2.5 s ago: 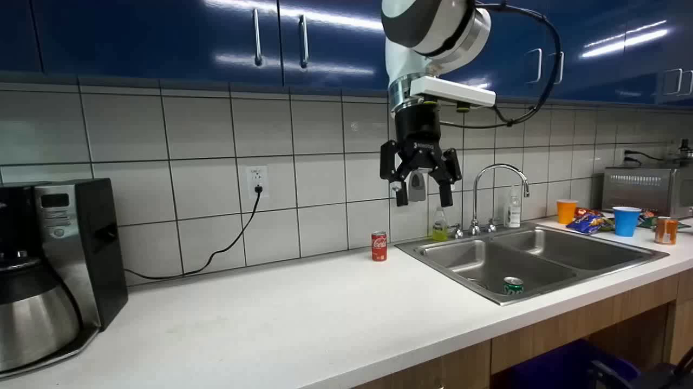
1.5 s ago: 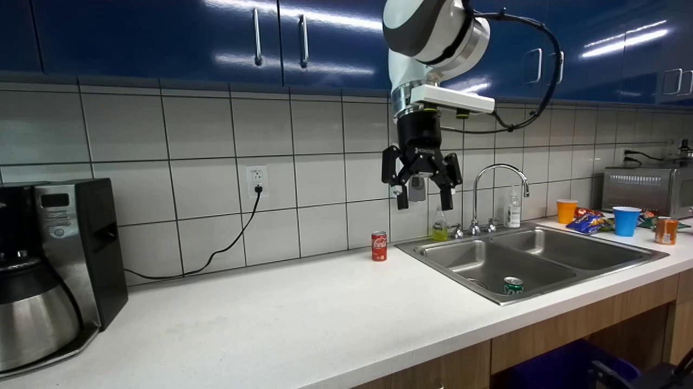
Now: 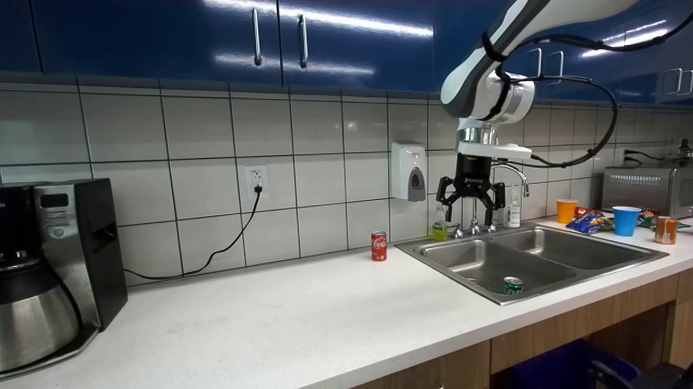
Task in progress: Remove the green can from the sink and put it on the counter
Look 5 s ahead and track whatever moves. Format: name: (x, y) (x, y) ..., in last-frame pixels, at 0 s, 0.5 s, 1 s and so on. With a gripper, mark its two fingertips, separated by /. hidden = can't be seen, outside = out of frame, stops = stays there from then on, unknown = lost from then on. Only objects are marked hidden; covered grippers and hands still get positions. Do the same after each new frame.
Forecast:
gripper: (486, 226)/(450, 222) (506, 235)/(470, 231) (529, 247)/(494, 244) (531, 257)/(497, 254) (530, 259)/(498, 257) (531, 259)/(500, 257) (535, 267)/(504, 265) (527, 273)/(497, 271) (524, 280)/(495, 279) (527, 281)/(497, 279) (532, 286)/(502, 285)

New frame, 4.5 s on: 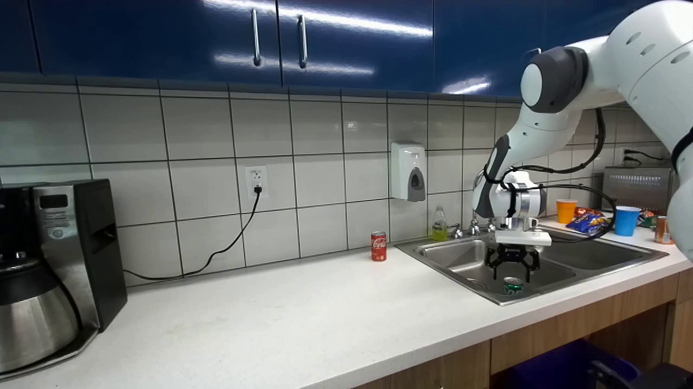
green Sprite can: (512, 293) (512, 293) (512, 293) (512, 293) (513, 293) (504, 288) (490, 276) (483, 262) (482, 250) (473, 246) (456, 256)
gripper: (526, 281)/(497, 279) (532, 286)/(502, 284) (532, 287)/(502, 285) (531, 290)/(501, 288) (524, 292)/(504, 291) (518, 291)/(498, 290) (499, 274)/(480, 273) (498, 254)/(478, 254) (505, 236)/(485, 236) (485, 239)/(465, 241) (464, 248)/(445, 250)

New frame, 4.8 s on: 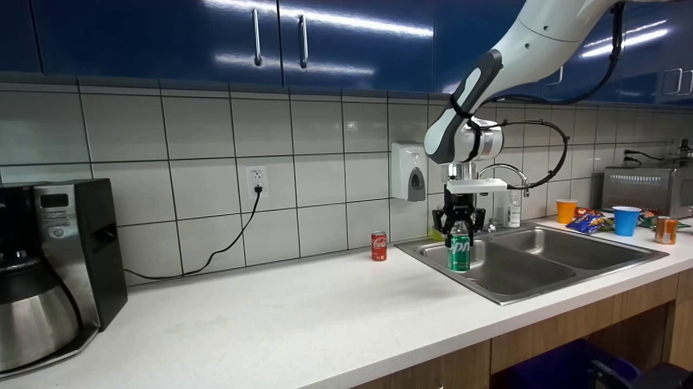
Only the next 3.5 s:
green Sprite can: (459, 253) (452, 261) (451, 275) stops
gripper: (470, 245)/(450, 247) (462, 254)/(443, 256) (462, 268)/(443, 270) (460, 272)/(441, 275) (465, 270)/(436, 274) (461, 260)/(432, 263) (463, 248)/(434, 251) unknown

